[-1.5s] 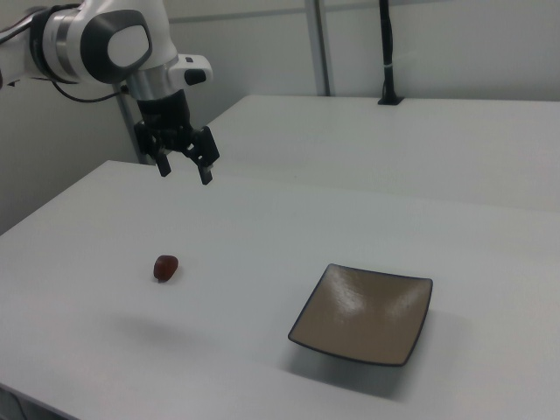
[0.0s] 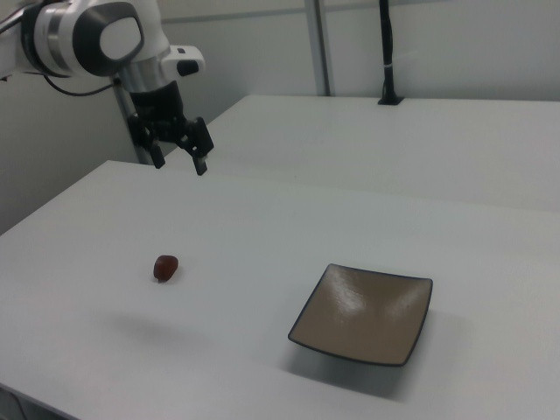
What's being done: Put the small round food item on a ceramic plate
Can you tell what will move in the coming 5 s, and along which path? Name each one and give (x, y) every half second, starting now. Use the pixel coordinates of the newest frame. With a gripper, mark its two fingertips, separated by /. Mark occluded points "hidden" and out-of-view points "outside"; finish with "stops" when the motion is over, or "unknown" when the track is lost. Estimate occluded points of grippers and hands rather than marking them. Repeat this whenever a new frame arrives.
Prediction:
small dark red food item: (165, 268) (165, 268) (165, 268) (165, 268) (165, 268) (165, 268) (166, 266) (168, 262) (171, 250) (175, 219) (183, 191)
gripper: (202, 172)/(163, 166) (174, 174)/(135, 171) (170, 197)/(135, 194) (178, 228)/(146, 223) (183, 254)/(151, 250) (185, 267)/(154, 263) (177, 273)/(156, 271) (169, 274)/(164, 273) (173, 253)/(169, 252) (176, 210)/(172, 209) (184, 197)/(179, 197)

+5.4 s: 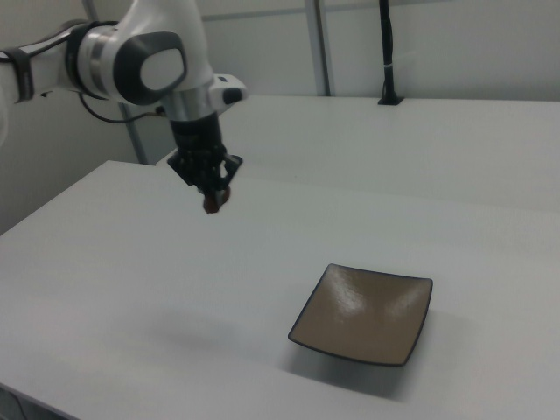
small dark red food item: (216, 199) (285, 239) (322, 270) (354, 299) (357, 308) (354, 311) (351, 315) stops
gripper: (221, 206)/(216, 206) (289, 244)/(284, 243) (353, 282)/(347, 281) (364, 309)/(358, 308) (369, 321)/(355, 319) (378, 326)/(347, 320) (386, 324)/(339, 316) (356, 259)/(309, 252) (264, 188)/(221, 179) (210, 168)/(169, 162) (204, 166)/(164, 160)

